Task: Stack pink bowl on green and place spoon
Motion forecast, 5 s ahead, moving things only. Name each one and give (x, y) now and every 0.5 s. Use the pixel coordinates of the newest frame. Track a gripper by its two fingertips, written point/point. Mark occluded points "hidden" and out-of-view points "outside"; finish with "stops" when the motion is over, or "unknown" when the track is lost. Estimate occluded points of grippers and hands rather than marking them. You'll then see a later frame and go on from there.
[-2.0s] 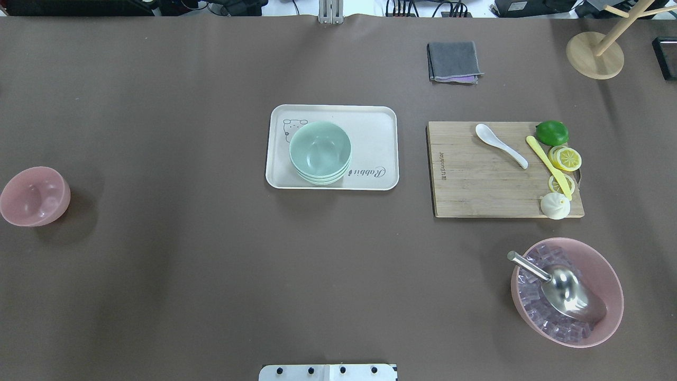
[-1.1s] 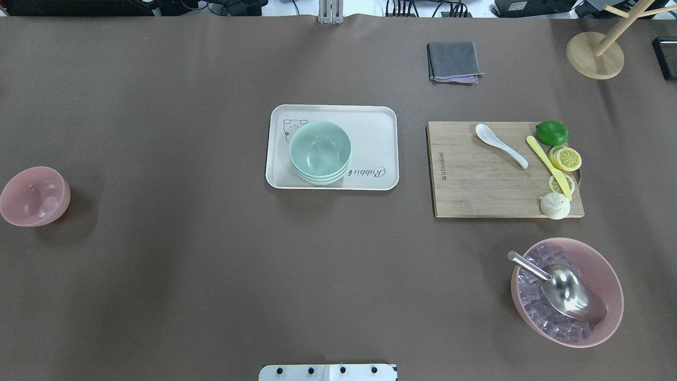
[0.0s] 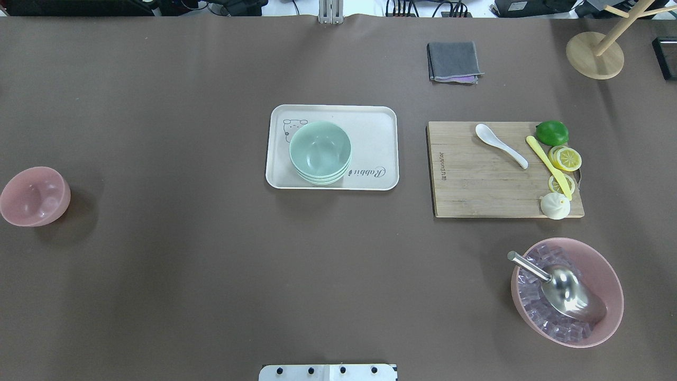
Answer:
small pink bowl: (35, 196) (35, 196) (35, 196) (35, 196) (35, 196) (37, 197) (41, 199) (59, 180) (129, 132) (213, 133) (297, 139)
robot's left gripper: outside outside outside outside outside/(17, 177) (7, 182)/(27, 189) (21, 192)/(22, 193) (38, 178)/(39, 178) (99, 137)/(101, 137) (204, 138)/(206, 137) (275, 152)/(276, 152)
robot's right gripper: outside outside (665, 130)/outside (642, 145)/outside stops

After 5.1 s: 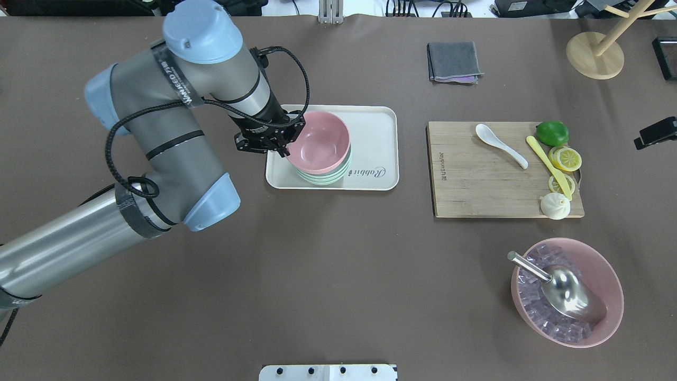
robot's left gripper: (285, 153)/(286, 152) (295, 150)/(296, 150) (294, 150)/(295, 149) (293, 154)/(295, 153) (290, 158)/(295, 157) (221, 128)/(261, 121) (61, 94)/(99, 98) outside outside stops
robot's right gripper: (638, 144)/outside (639, 145)/outside (638, 144)/outside (639, 144)/outside (638, 144)/outside (623, 134)/(664, 125) (585, 126)/(622, 112) (544, 141)/(573, 117) (507, 154)/(530, 130) (503, 159)/(521, 138) (504, 159)/(516, 145)

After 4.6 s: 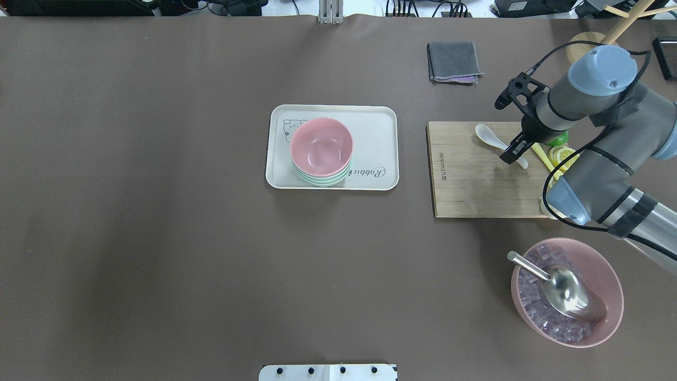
white spoon: (499, 145) (499, 145) (499, 145) (499, 144) (493, 136) (472, 110) hidden hidden hidden hidden hidden
robot's right gripper: (503, 159)/(519, 140) (504, 159)/(516, 146) (506, 159)/(515, 149) (506, 159)/(514, 151) (504, 150)/(508, 145) (481, 126)/(486, 122) (422, 134)/(430, 131) (344, 156)/(352, 154) (320, 170)/(328, 170) stops

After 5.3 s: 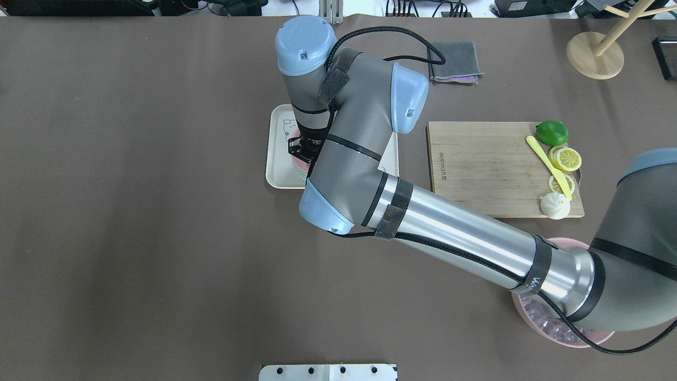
robot's right gripper: (325, 168)/(333, 167) (311, 159)/(349, 155) (359, 105)/(401, 99) (468, 63)/(512, 59) (605, 57)/(649, 50) outside outside outside stops

